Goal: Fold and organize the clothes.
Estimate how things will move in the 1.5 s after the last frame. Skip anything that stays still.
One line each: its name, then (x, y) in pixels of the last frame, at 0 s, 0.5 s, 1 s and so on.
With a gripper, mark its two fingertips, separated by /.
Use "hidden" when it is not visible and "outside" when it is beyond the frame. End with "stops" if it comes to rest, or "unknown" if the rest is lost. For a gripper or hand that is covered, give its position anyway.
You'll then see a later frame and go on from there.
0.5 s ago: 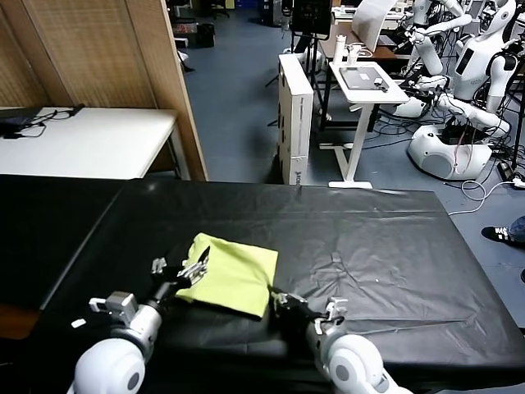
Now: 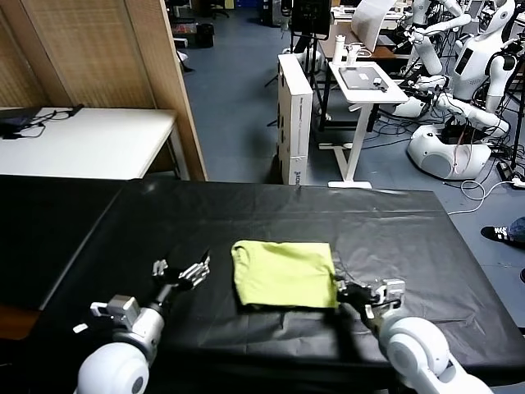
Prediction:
yellow-green folded shirt: (285, 273) (312, 272) stops
left gripper: (173, 249)/(209, 248) (175, 253)/(212, 252) (153, 262)/(193, 260) (131, 271)/(174, 268)
right gripper: (334, 279)/(336, 277) (361, 277)/(363, 275) (364, 265)/(382, 259) (368, 253)/(402, 243)

